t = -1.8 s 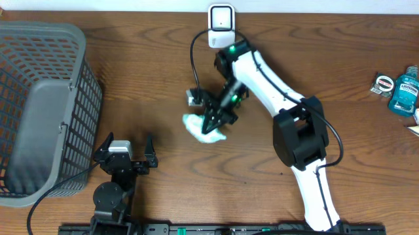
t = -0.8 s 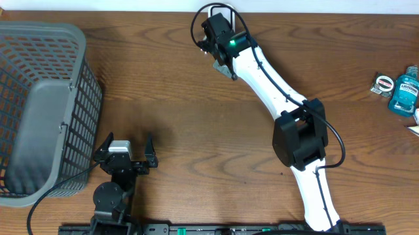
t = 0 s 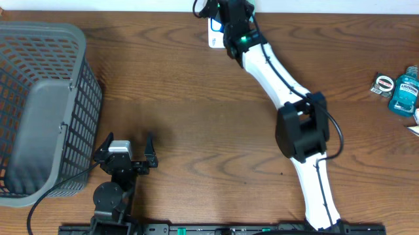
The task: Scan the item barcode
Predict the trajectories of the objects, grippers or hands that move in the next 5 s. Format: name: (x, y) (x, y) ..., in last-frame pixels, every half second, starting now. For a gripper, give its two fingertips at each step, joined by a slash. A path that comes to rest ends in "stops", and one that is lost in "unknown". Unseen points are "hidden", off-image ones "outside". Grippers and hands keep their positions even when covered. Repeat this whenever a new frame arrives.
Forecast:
light teal wipes packet: (238, 9) (238, 14) (259, 16) (313, 42) (376, 87) (368, 105) stops
robot's right gripper: (238, 3)/(238, 3) (239, 13)/(239, 13) (242, 24)/(242, 24) (327, 30)/(327, 30) (368, 85)/(398, 88) (366, 32)/(402, 41) (392, 23)/outside outside outside outside outside

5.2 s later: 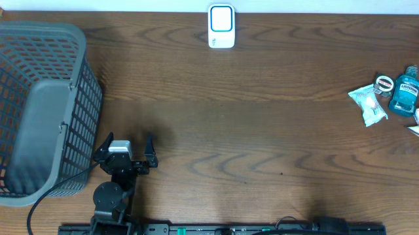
robot's left gripper: (113, 134)/(148, 134) (113, 134)/(148, 134) (113, 134)/(148, 134) (113, 134)/(148, 134) (113, 134)/(148, 134) (113, 134)/(148, 134) (113, 134)/(148, 134) (108, 134)/(143, 133) stops
robot's right gripper: outside/(418, 234) (337, 168)/(392, 162) (315, 127)/(359, 122) (306, 128)/(346, 123) (299, 134)/(334, 130) stops

